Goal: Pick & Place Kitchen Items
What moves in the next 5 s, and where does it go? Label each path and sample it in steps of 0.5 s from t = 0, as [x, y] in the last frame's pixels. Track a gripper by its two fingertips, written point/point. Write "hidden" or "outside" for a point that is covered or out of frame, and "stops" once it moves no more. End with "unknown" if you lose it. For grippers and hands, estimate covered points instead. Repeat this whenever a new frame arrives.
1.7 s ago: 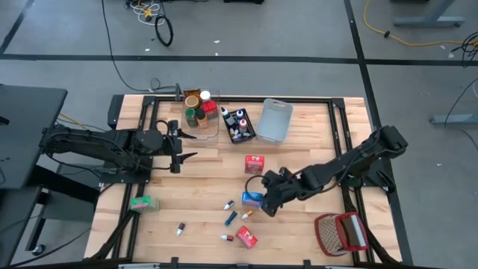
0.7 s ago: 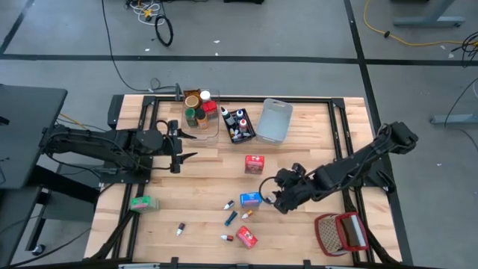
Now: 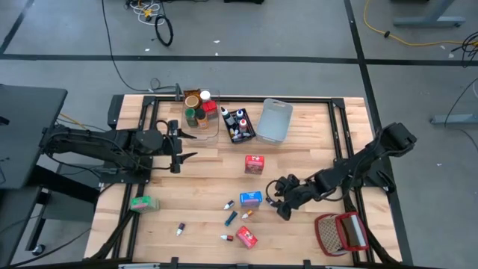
small white-capped dropper bottle: [274, 200] [273, 201] [273, 201] [273, 201] hidden hidden [269, 181] [261, 156] [242, 134] [238, 133] [236, 133]
robot's left gripper: [196, 138]/[197, 152] [197, 138]/[198, 152] [197, 137]/[198, 152] [197, 137]/[198, 152] [202, 143]/[201, 157] [202, 141]/[202, 156] [203, 140]/[202, 155] [203, 139]/[202, 155] [195, 117]/[200, 132] stops
robot's right gripper: [271, 205]/[275, 195] [269, 204]/[273, 195] [269, 205]/[273, 195] [270, 204]/[273, 194] [271, 198]/[272, 196] [269, 194]/[270, 192] [269, 185]/[270, 182] [263, 159]/[265, 156] [236, 132]/[237, 129] [234, 132]/[235, 129] [240, 133]/[241, 130]

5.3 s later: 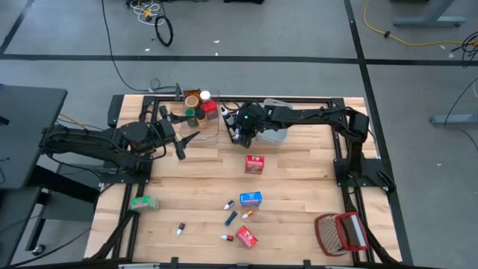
robot's left gripper: [194, 117]/[200, 131] [194, 117]/[200, 131] [194, 116]/[200, 131] [194, 116]/[200, 131] [194, 116]/[200, 131] [194, 116]/[200, 131] [194, 116]/[200, 131] [194, 116]/[200, 131] [194, 116]/[200, 131] [195, 117]/[200, 132] [193, 173]/[188, 183]
robot's right gripper: [240, 131]/[242, 126] [233, 134]/[235, 127] [229, 139]/[232, 128] [226, 135]/[229, 125] [217, 142]/[219, 130] [214, 162]/[215, 149] [218, 200]/[218, 186] [222, 206]/[221, 192] [221, 202]/[221, 188] [221, 200]/[220, 186] [229, 195]/[230, 183]

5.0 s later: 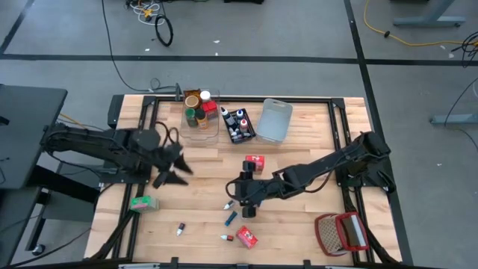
robot's left gripper: [193, 173]/[188, 183] [195, 187]/[193, 199] [186, 200]/[191, 211] [177, 212]/[185, 221] [176, 222]/[185, 231] [176, 223]/[186, 231] [176, 222]/[182, 232] [180, 220]/[182, 225] [188, 209]/[189, 212] [198, 178]/[200, 181] [224, 147]/[225, 149]
robot's right gripper: [229, 195]/[230, 183] [231, 185]/[232, 175] [231, 171]/[232, 161] [224, 165]/[223, 155] [219, 159]/[217, 149] [217, 160]/[214, 150] [217, 160]/[214, 150] [217, 160]/[215, 150] [218, 165]/[216, 155] [236, 169]/[236, 159] [256, 158]/[258, 152]

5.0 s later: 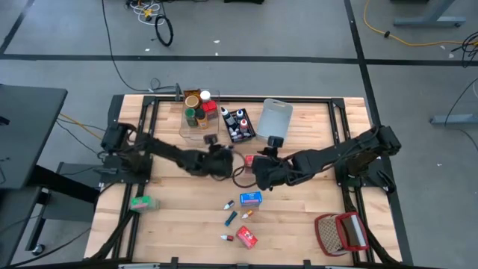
robot's left gripper: [224, 147]/[225, 149] [236, 135]/[237, 138] [235, 128]/[236, 131] [234, 126]/[236, 132] [237, 130]/[238, 138] [214, 150]/[217, 158] [216, 182]/[215, 191] [218, 187]/[218, 196] [226, 196]/[225, 204] [230, 199]/[229, 211] [228, 195]/[229, 208]
robot's right gripper: [256, 158]/[258, 152] [258, 165]/[260, 160] [256, 172]/[257, 167] [253, 173]/[254, 168] [251, 174]/[252, 169] [248, 174]/[249, 169] [244, 176]/[245, 171] [246, 191]/[246, 186] [256, 192]/[256, 187] [256, 187]/[256, 182] [256, 187]/[255, 181]

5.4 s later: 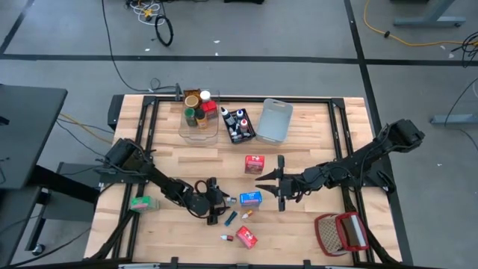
dark blue dropper bottle: [231, 200] [232, 190] [232, 180] [234, 153] [235, 135] stops
robot's left gripper: [229, 195]/[229, 205] [231, 197]/[231, 200] [230, 180]/[231, 183] [230, 143]/[231, 145] [234, 134]/[235, 137] [236, 134]/[237, 136] [232, 131]/[233, 134] [229, 126]/[233, 132] [231, 129]/[234, 137] [223, 168]/[223, 177] [223, 200]/[224, 209]
robot's right gripper: [255, 185]/[255, 180] [255, 185]/[255, 180] [255, 185]/[255, 180] [255, 186]/[255, 180] [255, 186]/[255, 180] [255, 183]/[254, 178] [254, 180]/[254, 174] [254, 179]/[254, 174] [253, 179]/[254, 173] [253, 179]/[254, 173] [253, 181]/[254, 169]

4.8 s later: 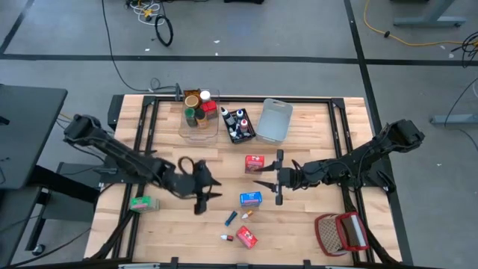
small teal tube: [231, 218] hidden hidden hidden hidden hidden hidden hidden [238, 134] stops
robot's left gripper: [221, 185]/[221, 194] [226, 213]/[227, 223] [230, 211]/[232, 219] [227, 208]/[228, 213] [232, 190]/[233, 194] [231, 151]/[232, 154] [238, 129]/[239, 132] [238, 128]/[240, 134] [238, 137]/[239, 145] [230, 178]/[229, 184] [218, 219]/[216, 225]

